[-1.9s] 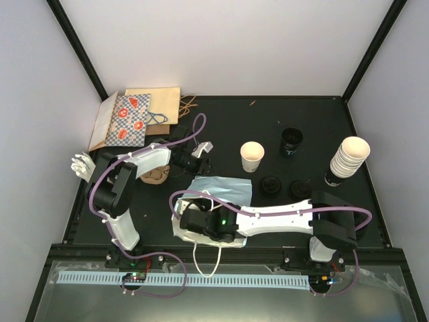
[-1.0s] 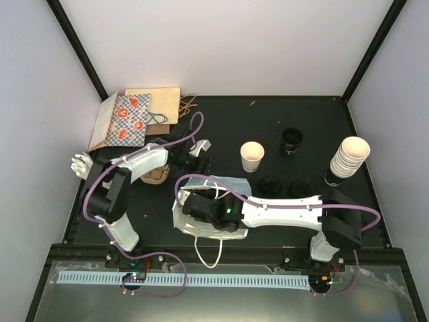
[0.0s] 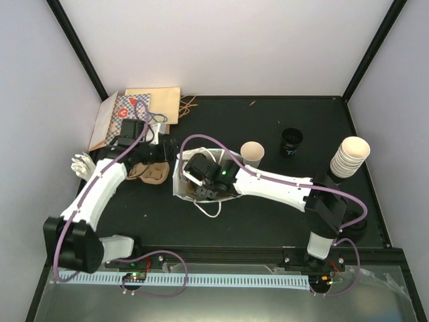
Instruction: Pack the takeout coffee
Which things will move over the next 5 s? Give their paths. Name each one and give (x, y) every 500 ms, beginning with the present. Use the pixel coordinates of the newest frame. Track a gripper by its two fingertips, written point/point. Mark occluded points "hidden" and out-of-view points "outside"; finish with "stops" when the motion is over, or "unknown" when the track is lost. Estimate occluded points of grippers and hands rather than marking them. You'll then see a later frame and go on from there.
light blue paper bag: (208, 174) (207, 163) stops
brown pulp cup carrier: (210, 184) (211, 176) (212, 173) stops
robot's left gripper: (167, 154)/(186, 151) (155, 160)/(175, 157) (157, 165)/(177, 163) (156, 164)/(175, 162) (155, 164)/(174, 162) (154, 164)/(173, 163) (156, 155)/(175, 155) (161, 147)/(176, 147) (168, 144)/(180, 144) (175, 148)/(180, 149) (176, 150)/(177, 150)
robot's right gripper: (201, 188)/(208, 172) (199, 179)/(206, 164) (197, 174)/(205, 160) stops

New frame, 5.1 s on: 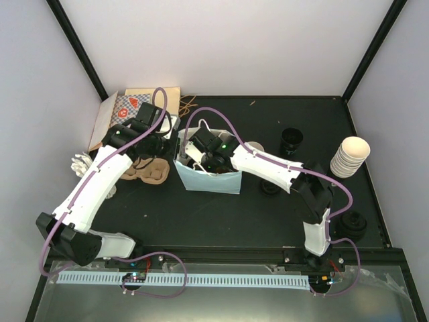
light blue paper bag: (208, 162) (208, 162) (208, 164) (207, 166) (206, 164) (203, 158) (201, 153) (200, 140) (199, 130) stops
black lidded coffee cup: hidden (197, 168) (197, 169) (197, 170) (196, 168) (194, 163) (192, 158) (192, 151) hidden hidden hidden
brown pulp cup carrier: (212, 172) (212, 172) (212, 174) (212, 176) (210, 174) (207, 169) (204, 164) (203, 156) hidden hidden hidden
robot's left gripper: (177, 150)/(177, 150) (178, 150)/(178, 150) (177, 150)/(178, 150) (177, 151)/(177, 151) (175, 151)/(175, 151) (167, 154)/(167, 154) (169, 139)/(170, 139) (167, 126)/(167, 126) (159, 125)/(174, 124) (142, 124)/(163, 125) (151, 157)/(170, 162)
robot's right gripper: (196, 175)/(204, 161) (196, 175)/(204, 160) (201, 181)/(212, 159) (200, 172)/(213, 150) (201, 159)/(220, 138) (230, 159)/(255, 144) (256, 160)/(283, 154) (268, 159)/(293, 155) (277, 154)/(296, 153) (285, 142)/(296, 142) (277, 136)/(285, 135)

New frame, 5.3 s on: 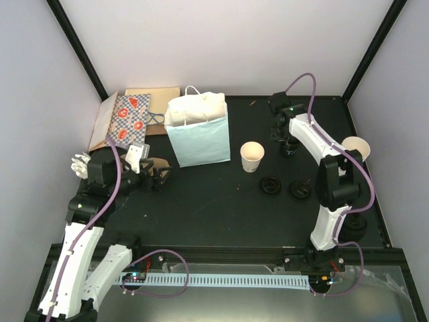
black paper cup: (291, 141) (291, 141) (291, 142) (291, 143) (291, 143) (292, 143) (293, 143) (291, 142) (286, 141) hidden (230, 204)
robot's right gripper: (281, 136)/(287, 136) (281, 136)/(285, 135) (281, 136)/(283, 136) (281, 136)/(283, 136) (282, 136)/(283, 136) (284, 136)/(284, 136) (286, 137)/(286, 137) (287, 136)/(287, 136) (282, 125)/(282, 125) (268, 141)/(268, 141) (229, 197)/(229, 197)

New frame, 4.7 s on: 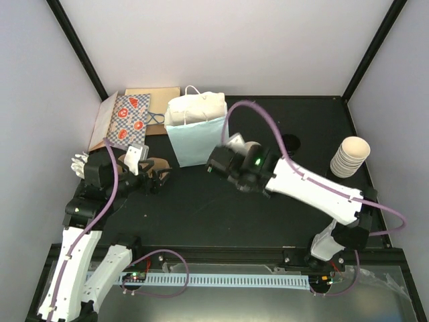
black paper cup: hidden (230, 204) (225, 206) (222, 206) (221, 207) (221, 207) hidden (221, 207) stops
robot's left gripper: (153, 162)/(171, 170) (153, 164)/(172, 172) (153, 165)/(172, 172) (154, 166)/(172, 173) (154, 166)/(172, 173) (154, 166)/(172, 173) (154, 166)/(172, 173) (163, 177)/(179, 180) (179, 187)/(194, 191) stops
robot's right gripper: (250, 163)/(250, 163) (223, 205)/(223, 205) (215, 212)/(215, 212) (213, 210)/(213, 210) (208, 214)/(214, 205) (201, 221)/(216, 197) (214, 193)/(236, 173) (252, 188)/(277, 182) (256, 189)/(279, 186) (261, 185)/(281, 184) (261, 185)/(280, 185)

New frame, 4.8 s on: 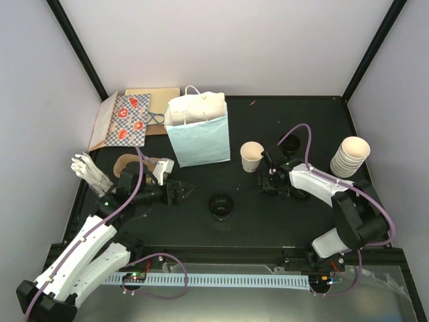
black plastic lid: (270, 186) (270, 186) (271, 184) (269, 184) (249, 193) (233, 201) (225, 204) (221, 204) stops
robot's left gripper: (179, 184)/(196, 188) (179, 184)/(196, 189) (179, 184)/(196, 189) (179, 185)/(196, 189) (180, 184)/(196, 188) (183, 190)/(199, 190) (191, 192)/(202, 190) (194, 193)/(204, 191) (196, 194)/(204, 192) (196, 197)/(204, 195) (196, 199)/(203, 198)
robot's right gripper: (261, 185)/(280, 185) (262, 185)/(280, 185) (263, 183)/(280, 184) (263, 181)/(280, 181) (243, 189)/(260, 184) (226, 212)/(240, 202) (219, 209)/(234, 198) (216, 208)/(230, 198) (214, 209)/(228, 198) (212, 209)/(226, 198) (211, 210)/(224, 199)

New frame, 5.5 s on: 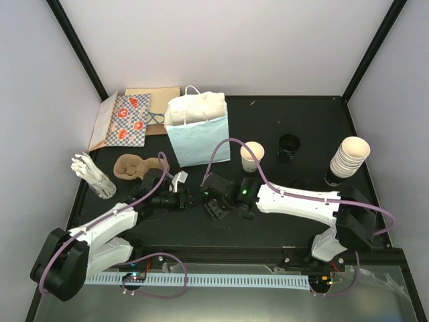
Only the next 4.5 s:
black paper cup: (219, 207) (219, 207) (219, 207) (219, 207) (218, 208) (215, 208) (213, 209) (210, 209) stops
black plastic lid: (217, 204) (217, 204) (217, 204) (217, 204) (216, 204) (213, 206) (211, 207) (208, 208) stops
robot's left gripper: (197, 202)/(204, 200) (198, 202)/(204, 201) (200, 202)/(205, 201) (202, 202)/(206, 201) (203, 202)/(207, 201) (192, 197)/(199, 196) (187, 192)/(194, 191) (187, 198)/(193, 198) (191, 199)/(196, 198) (193, 199)/(198, 199)
robot's right gripper: (209, 210)/(223, 199) (210, 210)/(223, 199) (210, 211)/(223, 199) (211, 211)/(224, 199) (212, 211)/(225, 199) (210, 213)/(220, 200) (207, 216)/(216, 201) (205, 217)/(213, 202) stops

